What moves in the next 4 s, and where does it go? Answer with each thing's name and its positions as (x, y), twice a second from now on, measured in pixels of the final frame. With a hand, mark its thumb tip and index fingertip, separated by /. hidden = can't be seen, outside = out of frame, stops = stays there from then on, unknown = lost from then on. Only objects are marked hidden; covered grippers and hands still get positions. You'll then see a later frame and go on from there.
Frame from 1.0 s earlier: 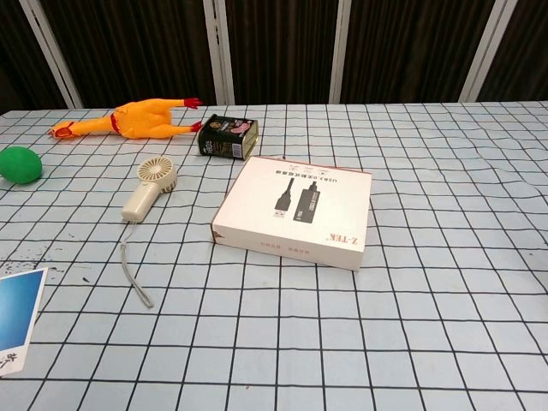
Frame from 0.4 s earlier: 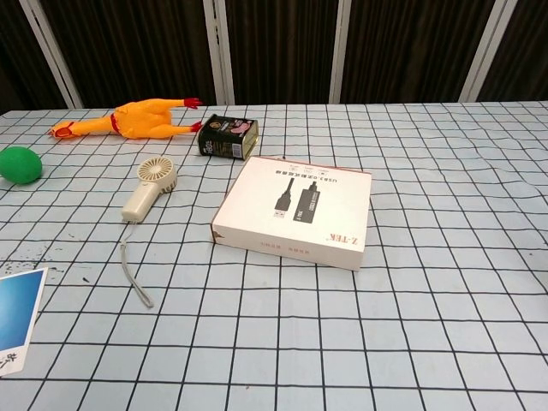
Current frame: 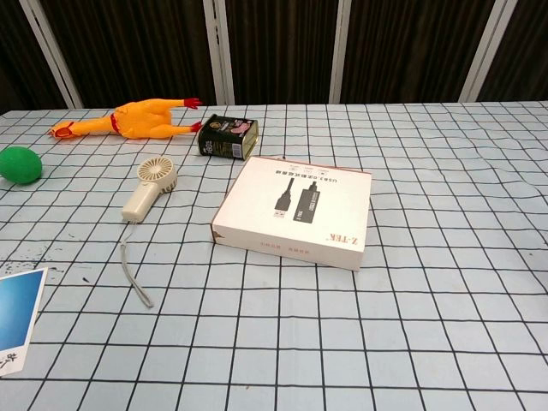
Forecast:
grey robot hand with orange fingertips: outside (65, 181)/(93, 144) (99, 199)/(126, 170) (114, 204)/(139, 177) (121, 209)/(146, 182) (123, 211)/(147, 184) (122, 211)/(146, 181) (86, 197)/(106, 138) (39, 181)/(54, 78)

